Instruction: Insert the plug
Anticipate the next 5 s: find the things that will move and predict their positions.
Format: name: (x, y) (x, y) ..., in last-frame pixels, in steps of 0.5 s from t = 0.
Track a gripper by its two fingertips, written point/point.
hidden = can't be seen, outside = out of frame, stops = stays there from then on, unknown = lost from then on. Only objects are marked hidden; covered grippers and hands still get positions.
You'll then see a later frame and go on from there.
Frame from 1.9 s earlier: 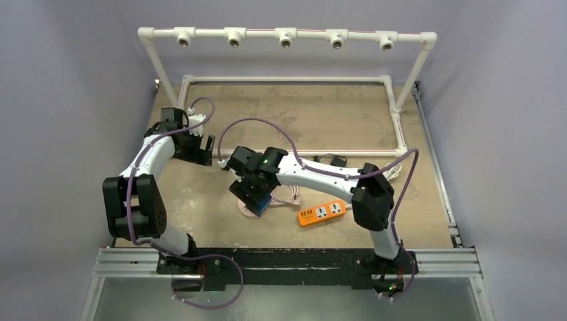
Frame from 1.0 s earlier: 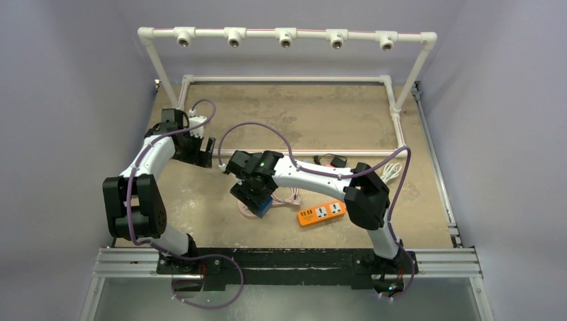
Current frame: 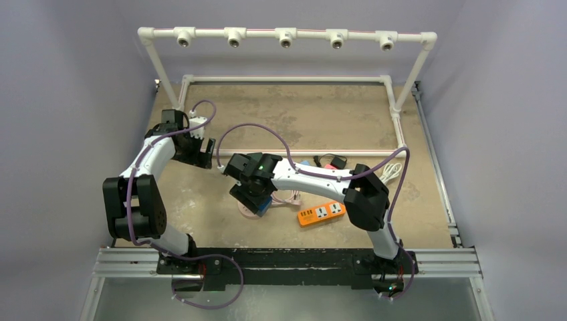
dark blue cube plug: (260, 204) (259, 204) (259, 205) (258, 205) (257, 204) (260, 205) (258, 194) (248, 173) (241, 156) (234, 148) (229, 144)
robot's left gripper: (191, 161)/(211, 167) (191, 161)/(210, 166) (190, 161)/(210, 166) (190, 162)/(210, 168) (190, 162)/(210, 168) (189, 162)/(209, 168) (190, 162)/(210, 168) (205, 148)/(222, 159) (214, 135)/(225, 162) (221, 137)/(228, 168) (229, 135)/(237, 159)
robot's right gripper: (254, 211)/(264, 198) (254, 211)/(264, 198) (254, 210)/(264, 198) (252, 210)/(263, 197) (251, 210)/(261, 197) (255, 210)/(266, 198) (253, 202)/(264, 189) (247, 183)/(259, 172) (234, 151)/(247, 144) (222, 145)/(235, 139) (214, 147)/(226, 142)

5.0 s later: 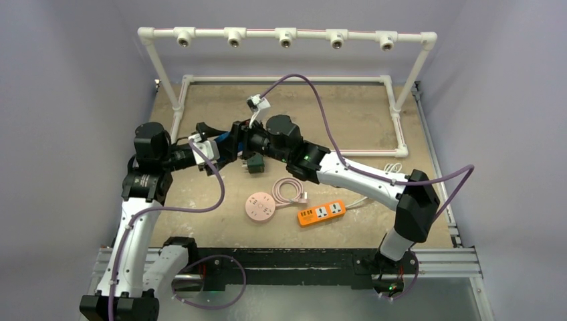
dark blue cube plug: (229, 144) (230, 142) (229, 142) (235, 149) (269, 173) (277, 197) (269, 202) (268, 204) stops
robot's left gripper: (230, 136)/(237, 157) (232, 135)/(237, 154) (230, 135)/(235, 153) (230, 136)/(238, 163) (237, 167)/(243, 188) (228, 159)/(240, 175) (212, 164)/(229, 174) (208, 167)/(225, 177) stops
robot's right gripper: (214, 147)/(226, 142) (221, 151)/(237, 146) (222, 149)/(236, 145) (225, 151)/(237, 148) (270, 183)/(281, 176) (275, 199)/(286, 190) (268, 206)/(279, 196) (267, 212)/(277, 199) stops

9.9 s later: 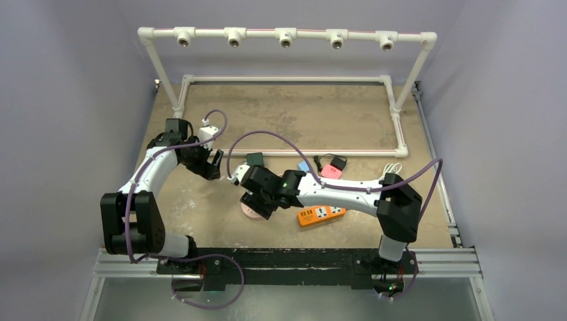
robot's left gripper: (205, 167)/(220, 176) (225, 177)/(230, 182) (240, 185)/(241, 187) (245, 190)/(245, 192) (246, 190)/(246, 191) (246, 190)/(246, 190) (232, 171)/(235, 175) (229, 166)/(232, 171) (227, 164)/(231, 168) (227, 165)/(230, 169) (226, 179)/(227, 182)

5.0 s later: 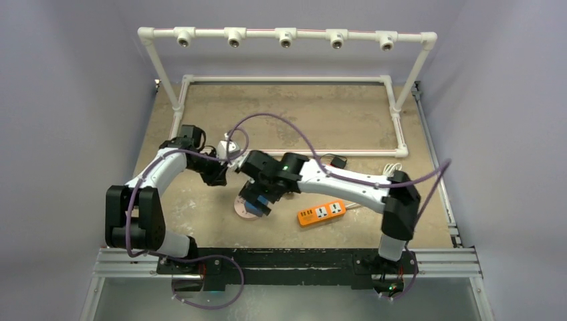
small light blue plug: hidden (305, 167) (305, 167) (305, 167) (305, 167) hidden hidden hidden (245, 166) (236, 175) (232, 175)
robot's left gripper: (226, 182)/(227, 184) (235, 203)/(235, 204) (241, 219)/(241, 219) (233, 196)/(233, 196) (227, 195)/(227, 195) (239, 207)/(239, 207) (241, 209)/(241, 210) (233, 160)/(232, 182) (236, 147)/(232, 174) (236, 161)/(232, 176) (235, 170)/(233, 174)
robot's right gripper: (264, 207)/(279, 184) (306, 173)/(323, 169) (304, 168)/(322, 166) (299, 165)/(315, 163) (298, 163)/(312, 162) (297, 171)/(310, 169) (299, 172)/(309, 170) (284, 164)/(293, 161) (243, 176)/(247, 170) (238, 182)/(241, 175) (234, 181)/(237, 175)

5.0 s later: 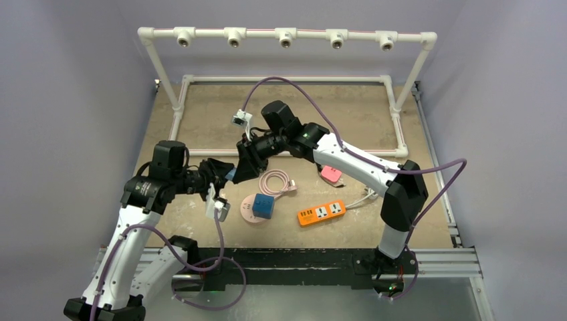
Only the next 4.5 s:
small light blue plug: (232, 175) (240, 166) (246, 169) (247, 167) (248, 164) stops
robot's left gripper: (235, 170)/(233, 175) (242, 165)/(243, 171) (251, 172)/(250, 178) (251, 170)/(251, 176) (251, 168)/(251, 174) (244, 150)/(249, 179) (235, 148)/(241, 179) (242, 150)/(245, 173) (247, 156)/(248, 168) (246, 154)/(248, 166)
robot's right gripper: (234, 181)/(237, 175) (246, 176)/(255, 159) (252, 170)/(258, 153) (250, 170)/(254, 158) (248, 168)/(250, 163) (249, 160)/(253, 155) (248, 161)/(255, 160) (243, 159)/(250, 158) (242, 158)/(248, 158) (238, 159)/(250, 158)

